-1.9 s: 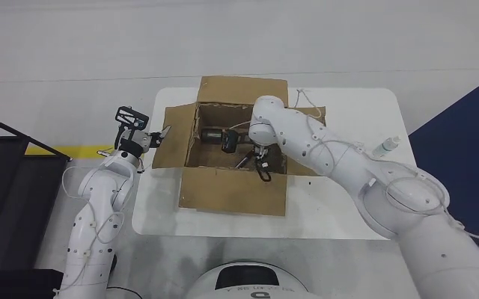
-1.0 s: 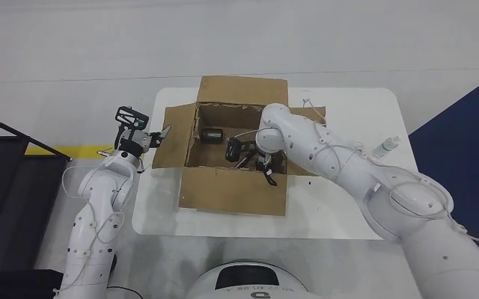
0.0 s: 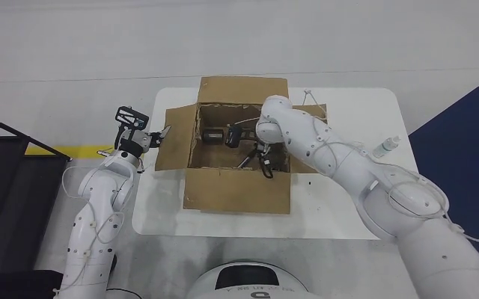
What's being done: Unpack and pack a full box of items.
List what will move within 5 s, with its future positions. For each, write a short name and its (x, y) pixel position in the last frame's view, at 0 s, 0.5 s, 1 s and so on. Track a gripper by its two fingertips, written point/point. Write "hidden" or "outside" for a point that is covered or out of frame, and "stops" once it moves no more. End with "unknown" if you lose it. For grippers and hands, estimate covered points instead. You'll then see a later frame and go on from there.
right gripper: (264, 158)/(268, 142) (263, 159)/(266, 143) (263, 165)/(266, 149) (270, 169)/(273, 154) (268, 170)/(271, 155) (267, 170)/(270, 155) (269, 169)/(274, 155) (271, 169)/(277, 156) stops

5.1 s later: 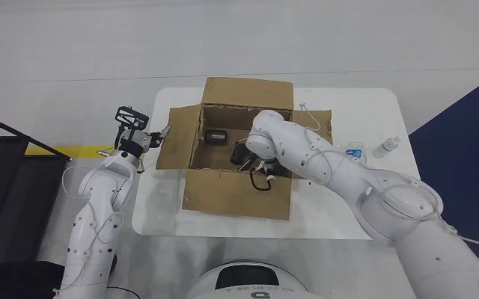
right gripper: (273, 170)/(281, 157) (277, 171)/(284, 158) (277, 170)/(284, 158) (273, 170)/(279, 156) (269, 170)/(274, 154) (267, 170)/(272, 154) (267, 171)/(272, 156) (265, 169)/(271, 154) (266, 169)/(272, 153) (264, 167)/(272, 153) (259, 165)/(270, 152)

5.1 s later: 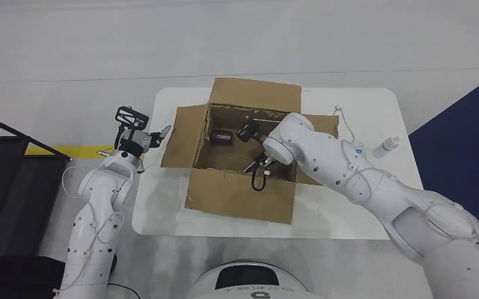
right gripper: (258, 164)/(269, 152) (255, 163)/(267, 152) (255, 164)/(268, 154) (254, 166)/(269, 156) (257, 167)/(273, 158) (260, 168)/(277, 159) (262, 169)/(279, 161) (259, 167)/(276, 162) stops

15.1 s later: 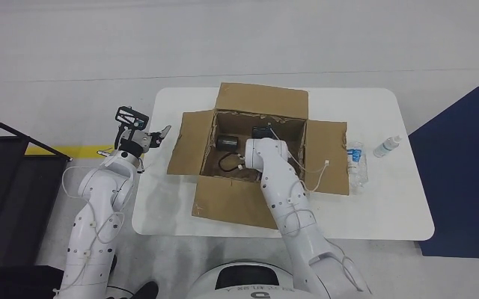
silver metal rod: (261, 170) hidden hidden (266, 159) (270, 159) (279, 156) (294, 151) (308, 145) (332, 158) (356, 171) (376, 181)
right gripper: (259, 164)/(266, 164) (263, 162)/(268, 163) (265, 161)/(269, 162) (264, 161)/(268, 158) (268, 160)/(271, 156) (276, 157)/(279, 153) (290, 151)/(293, 147) (304, 145)/(308, 141) (329, 161)/(333, 157) (355, 176)/(359, 172) (375, 188)/(379, 185)

